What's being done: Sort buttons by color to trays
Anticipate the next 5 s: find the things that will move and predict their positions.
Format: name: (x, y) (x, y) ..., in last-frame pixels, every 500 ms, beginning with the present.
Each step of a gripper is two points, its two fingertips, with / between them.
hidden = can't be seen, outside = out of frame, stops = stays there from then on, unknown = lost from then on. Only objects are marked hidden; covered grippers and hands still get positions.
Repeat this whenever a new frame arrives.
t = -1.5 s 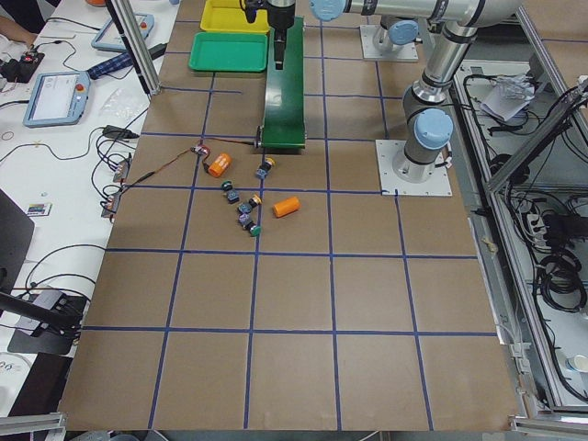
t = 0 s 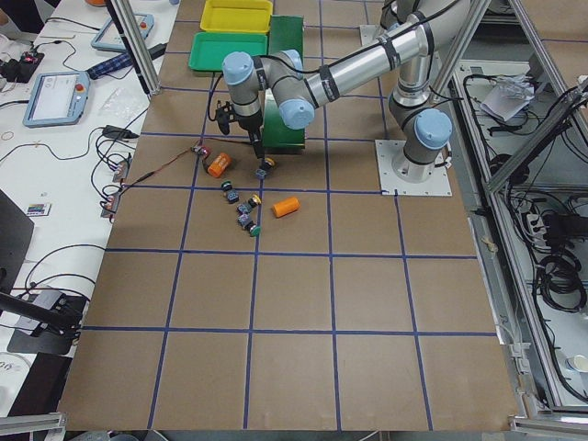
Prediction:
yellow push button: (265, 168) (265, 168) (265, 168) (265, 168) (265, 168) (267, 157) (269, 140) (274, 129) (281, 120) (284, 115) (284, 114)
robot's left gripper: (261, 157)/(255, 138) (263, 175)/(256, 156) (263, 183)/(254, 165) (267, 184)/(258, 167) (269, 182)/(260, 166) (265, 179)/(261, 170) (264, 158)/(261, 149) (274, 120)/(276, 111) (278, 120)/(282, 111) (280, 125)/(283, 116) (261, 117)/(266, 99)

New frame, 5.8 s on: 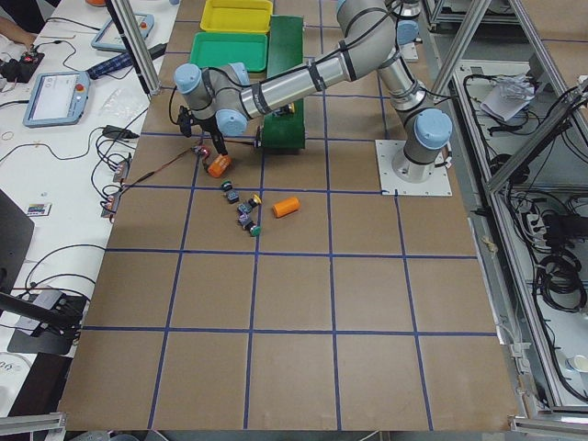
orange cylinder with white print: (219, 165) (219, 165) (218, 165) (215, 164) (222, 155) (243, 137) (264, 118) (275, 115) (282, 119) stops
robot's left gripper: (226, 153)/(221, 135) (231, 168)/(222, 152) (224, 171)/(214, 155) (227, 167)/(220, 155) (228, 162)/(223, 152) (248, 133)/(246, 122) (279, 117)/(277, 107) (291, 111)/(282, 105) (295, 115)/(285, 112) (294, 120)/(279, 116) (289, 125)/(273, 115)

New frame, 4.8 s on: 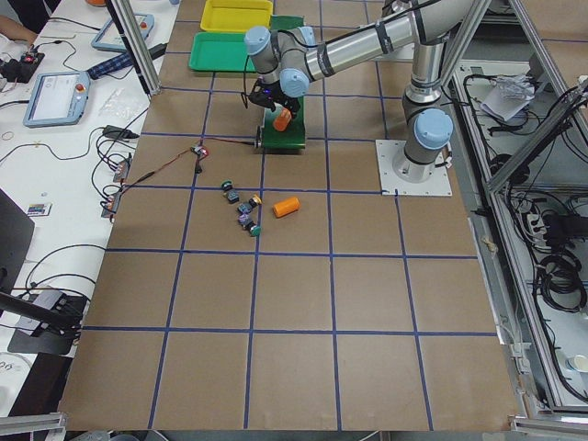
yellow push button: hidden hidden (285, 73) (285, 70) (285, 67) (286, 64) (286, 61) (286, 58) (286, 55) (286, 52) (286, 49)
orange cylinder with white print: (283, 119) hidden hidden hidden (283, 104) (283, 101) (283, 97) (284, 94) hidden hidden hidden
plain orange cylinder: (286, 207) (286, 207) (286, 207) (286, 207) (286, 207) (287, 208) (286, 187) (285, 165) (287, 137) (286, 120) (284, 115)
robot's left gripper: (294, 118)/(275, 112) (284, 145)/(272, 132) (287, 184)/(279, 165) (284, 208)/(281, 186) (286, 218)/(285, 197) (287, 218)/(286, 202) (282, 206)/(281, 195) (286, 171)/(281, 161) (292, 137)/(282, 131) (291, 124)/(280, 119) (284, 128)/(268, 118)
robot's right gripper: outside outside outside outside outside outside outside outside outside (289, 5)/outside (290, 28)/(291, 15)

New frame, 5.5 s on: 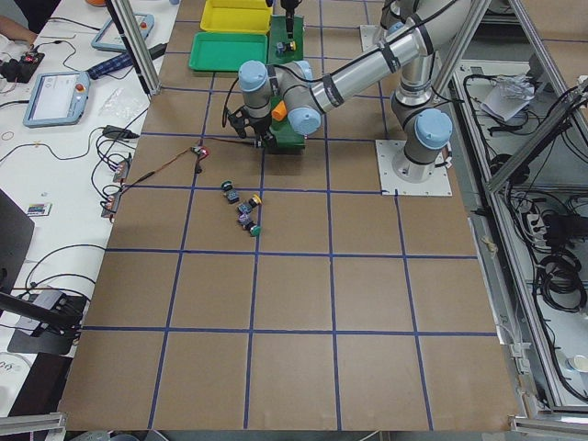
yellow push button: (286, 47) (286, 44) (285, 40) (271, 29) (257, 18) (248, 11) stops
orange cylinder with white print: hidden hidden (284, 75) (284, 72) (285, 68) (285, 65) (285, 62) (286, 59) hidden hidden hidden
plain orange cylinder: (282, 109) (282, 106) (282, 102) (282, 98) (283, 95) (283, 92) (283, 88) (284, 85) hidden hidden hidden
yellow push button: (249, 205) (249, 205) (249, 205) (249, 205) (248, 205) (249, 202) (251, 192) (253, 182) (265, 155) (277, 126) (285, 108)
robot's left gripper: (271, 151)/(259, 134) (244, 181)/(241, 161) (250, 204)/(250, 183) (254, 212)/(253, 192) (249, 211)/(248, 191) (250, 212)/(248, 192) (250, 207)/(249, 197) (256, 191)/(254, 181) (273, 155)/(268, 147) (287, 119)/(280, 113) (288, 111)/(280, 107)
robot's right gripper: (290, 39)/(291, 27) (289, 45)/(291, 33) (287, 47)/(288, 38) (285, 43)/(285, 38) (264, 23)/(265, 19) (247, 15)/(248, 12) (249, 16)/(250, 12) (253, 6)/outside (273, 4)/outside (285, 16)/(285, 6) (290, 16)/(286, 6)

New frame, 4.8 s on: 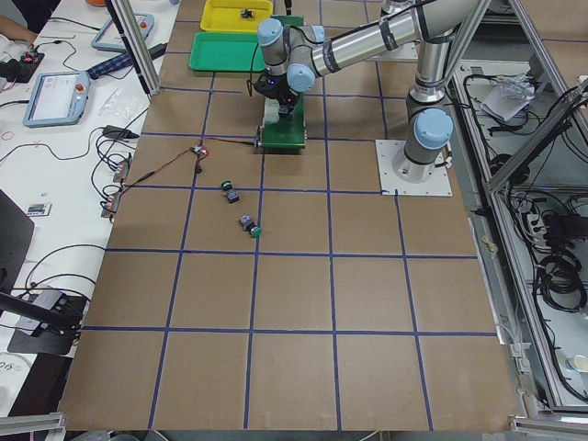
orange cylinder with white print: hidden hidden hidden (286, 43) (287, 41) (287, 38) (287, 36) (287, 33) (287, 30) hidden hidden
plain orange cylinder: hidden hidden hidden (285, 67) (285, 65) (285, 61) (285, 58) (286, 56) (286, 53) hidden hidden
yellow push button: (285, 108) hidden hidden hidden (284, 97) (284, 93) (284, 90) (285, 87) hidden hidden hidden
green push button: (230, 192) (230, 192) (230, 192) (230, 192) (230, 192) (230, 192) (232, 189) (236, 183) (254, 155) (267, 138) (279, 120)
robot's left gripper: (291, 112)/(283, 107) (288, 113)/(272, 104) (269, 151)/(259, 133) (246, 176)/(251, 156) (225, 192)/(243, 177) (219, 200)/(240, 189) (223, 198)/(238, 190) (231, 189)/(240, 184) (251, 158)/(261, 153) (272, 117)/(283, 115) (283, 111)/(293, 109)
robot's right gripper: (288, 17)/(287, 7) (290, 16)/(286, 6) (292, 15)/(282, 6) (293, 14)/(277, 9) (294, 19)/(276, 16) (296, 23)/(277, 21) (298, 28)/(279, 28) (299, 31)/(281, 31) stops

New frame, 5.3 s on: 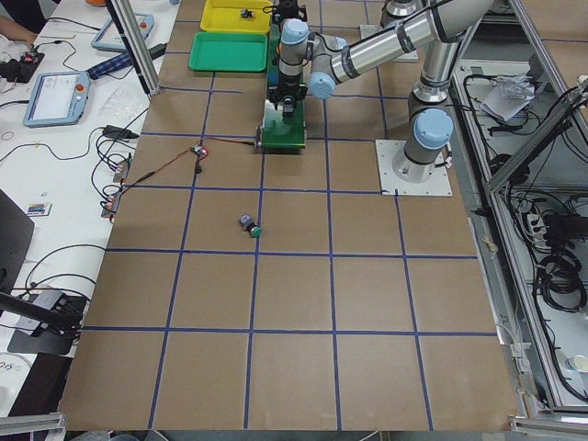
orange cylinder with white print: hidden hidden (288, 20) hidden hidden hidden hidden (303, 14) stops
plain orange cylinder: hidden hidden (286, 40) (286, 38) (288, 36) (289, 34) (290, 31) (290, 29) (291, 26) (291, 23) (291, 21)
yellow push button: hidden hidden (285, 68) (285, 66) (285, 63) (286, 60) (286, 57) (286, 55) hidden hidden hidden
green push button: (288, 108) hidden hidden hidden hidden (288, 90) (288, 87) (288, 83) hidden hidden hidden
green push button: (250, 226) (250, 226) (250, 226) (250, 226) (250, 226) (250, 226) (251, 205) (252, 178) (265, 151) (280, 124) (288, 108)
robot's left gripper: (277, 110)/(293, 108) (259, 126)/(280, 118) (252, 174)/(269, 158) (245, 211)/(263, 194) (235, 229)/(255, 215) (239, 234)/(258, 220) (244, 226)/(254, 219) (247, 186)/(257, 180) (268, 142)/(278, 138) (280, 118)/(291, 115) (283, 113)/(294, 110)
robot's right gripper: (300, 32)/(281, 33) (300, 33)/(281, 33) (300, 33)/(281, 34) (299, 34)/(281, 35) (300, 35)/(281, 36) (299, 36)/(280, 37) (299, 36)/(280, 37) (299, 38)/(280, 39) (299, 40)/(280, 41) (295, 45)/(276, 46) (290, 49)/(280, 49)

